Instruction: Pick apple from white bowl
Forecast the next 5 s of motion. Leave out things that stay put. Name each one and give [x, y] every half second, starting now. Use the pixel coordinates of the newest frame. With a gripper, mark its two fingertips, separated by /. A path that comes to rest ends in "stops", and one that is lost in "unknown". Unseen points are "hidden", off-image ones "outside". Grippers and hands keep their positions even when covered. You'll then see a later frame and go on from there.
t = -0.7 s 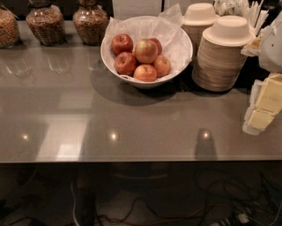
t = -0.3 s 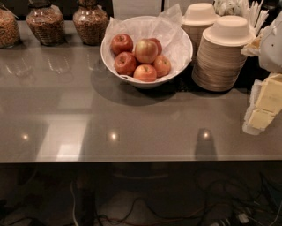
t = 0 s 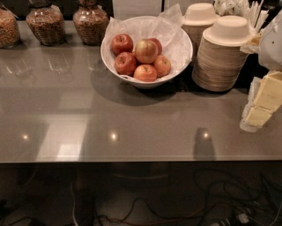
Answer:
robot gripper: [248, 129]/[241, 49] [221, 117]/[225, 41] [195, 99]/[208, 28] [178, 83]/[196, 17] [176, 78]/[194, 14] [171, 73]/[191, 15] [162, 71]/[182, 22] [156, 67]/[174, 26] [149, 64]/[165, 31] [146, 64]/[161, 33] [143, 64]/[159, 34]

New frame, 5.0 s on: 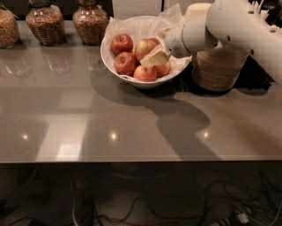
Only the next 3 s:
yellow-red apple: [146, 51] [146, 51] [146, 50] [146, 50] [145, 51] [152, 46] [159, 41]
robot gripper: [143, 64]/[159, 34] [141, 63]/[158, 36] [141, 63]/[154, 39] [141, 62]/[150, 41] [141, 63]/[150, 42] [148, 59]/[158, 37] [155, 55]/[165, 31]

